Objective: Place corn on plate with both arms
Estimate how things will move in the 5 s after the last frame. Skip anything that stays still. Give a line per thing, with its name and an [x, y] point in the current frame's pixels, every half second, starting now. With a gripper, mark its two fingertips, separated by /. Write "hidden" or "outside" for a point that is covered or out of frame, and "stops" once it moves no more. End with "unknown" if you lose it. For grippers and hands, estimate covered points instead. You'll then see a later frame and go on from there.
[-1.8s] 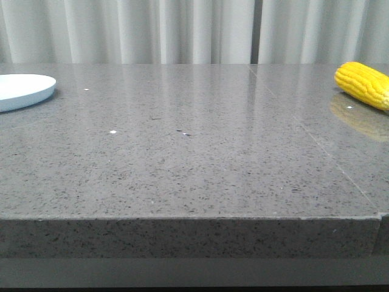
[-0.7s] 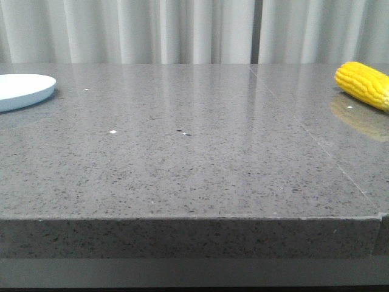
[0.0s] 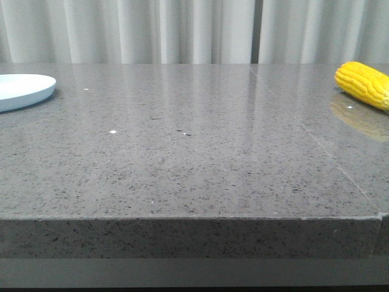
light blue plate: [0, 92] [0, 92] [0, 92] [0, 92] [0, 92] [0, 92] [0, 92] [0, 92] [10, 86] [60, 80] [132, 88]
robot's left gripper: outside outside outside outside outside outside outside outside outside outside [100, 46]/[101, 46]

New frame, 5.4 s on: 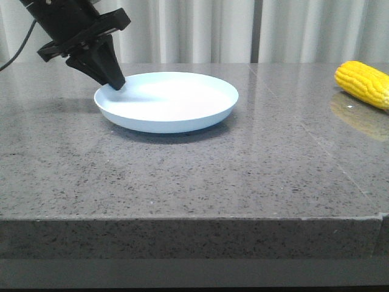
light blue plate: [167, 102] [167, 115] stops
yellow corn cob: [368, 86] [368, 86] [368, 86] [368, 86] [368, 86] [368, 86] [368, 86] [368, 86] [368, 86] [364, 82] [340, 53]
robot's left gripper: [120, 62]/[121, 62] [111, 68]/[127, 63] outside/[109, 1] outside outside outside stops
robot's right gripper: outside outside outside outside outside outside outside outside [369, 50]/outside [346, 83]/[386, 82] [351, 91]/[378, 91]

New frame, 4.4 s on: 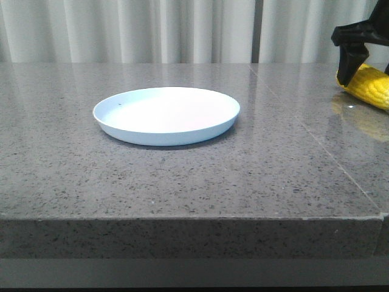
yellow corn cob: [368, 86] [344, 58] [320, 29] [282, 16] [183, 70] [170, 94] [176, 95] stops
robot's right gripper: [348, 80]/[388, 79] [347, 89]/[381, 89] [342, 67]/[369, 68] [241, 3]/[268, 6] [168, 75]/[198, 76] [152, 84]/[193, 88] [165, 16]/[212, 17] outside outside outside outside

